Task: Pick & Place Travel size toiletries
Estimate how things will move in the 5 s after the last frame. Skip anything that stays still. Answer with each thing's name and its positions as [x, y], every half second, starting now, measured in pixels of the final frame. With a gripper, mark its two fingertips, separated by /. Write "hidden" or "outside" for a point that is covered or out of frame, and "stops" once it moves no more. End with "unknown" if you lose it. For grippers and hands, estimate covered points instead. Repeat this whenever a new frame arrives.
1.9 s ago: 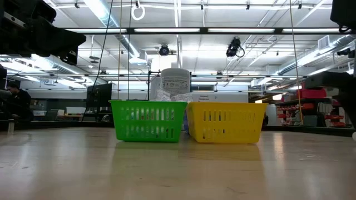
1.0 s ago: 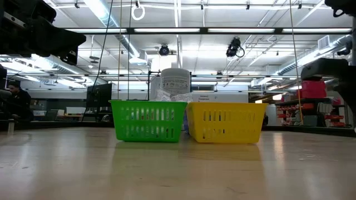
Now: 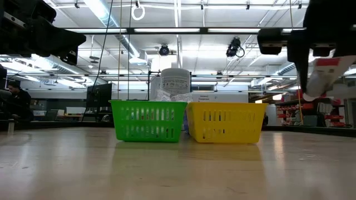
white tube with red end: [325, 75] [272, 51] [220, 48] [213, 70] [220, 110] [224, 133] stops
robot's right gripper: [318, 95]/[302, 93] [274, 73]/[262, 72] [224, 60]/[219, 59] [218, 83]/[213, 82] [223, 89]/[214, 87] [243, 73]/[225, 71] [277, 66]/[257, 67] [344, 76]/[307, 80] outside outside outside

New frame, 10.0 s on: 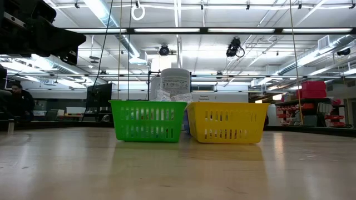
white tube with wide cap: hidden [344, 70] [261, 51] [237, 51] [224, 61] [228, 82] [230, 98] [228, 119] [228, 128] stops
robot's right gripper: outside [355, 84]/[339, 86] [261, 54]/[252, 54] [227, 49]/[220, 46] [223, 66]/[216, 62] [229, 86]/[222, 82] [230, 102]/[223, 97] [229, 105]/[219, 99] [229, 105]/[208, 91] [233, 75]/[214, 64] [275, 70]/[254, 66]

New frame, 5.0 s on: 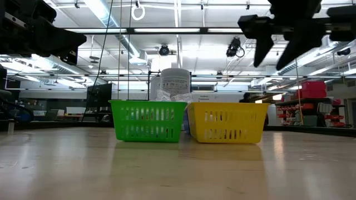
robot's right gripper: [275, 70]/[254, 66] [342, 83]/[308, 82] outside/[346, 95] outside outside outside [354, 113]/[327, 112] [333, 106]/[315, 106] [287, 84]/[281, 86] [318, 99]/[322, 98] [350, 116]/outside

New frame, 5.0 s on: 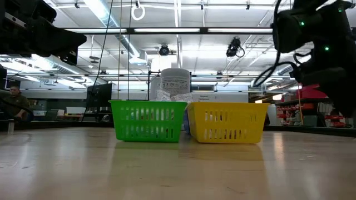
white printed toothpaste tube: hidden hidden hidden hidden hidden hidden [335, 134] [332, 134] [320, 124] [292, 98] [262, 65]
robot's right gripper: [350, 116]/outside outside outside outside outside outside [348, 137]/outside [348, 138]/outside [339, 130]/[345, 130] [306, 95]/[307, 97] [287, 80]/[282, 81]

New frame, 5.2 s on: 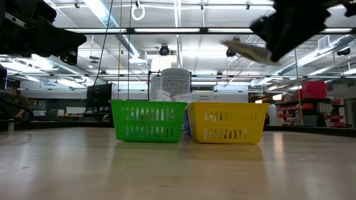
white printed toothpaste tube: [251, 52] [228, 32] [229, 60] [230, 87] [231, 115] [233, 121] stops
robot's right gripper: [271, 63]/[265, 63] [244, 46]/[237, 45] [236, 75]/[229, 74] [235, 102]/[228, 100] [236, 103]/[226, 101] [235, 97]/[217, 92] [225, 54]/[220, 58] [248, 71]/[246, 73] [224, 17]/[223, 18] outside [275, 37]/[275, 37]

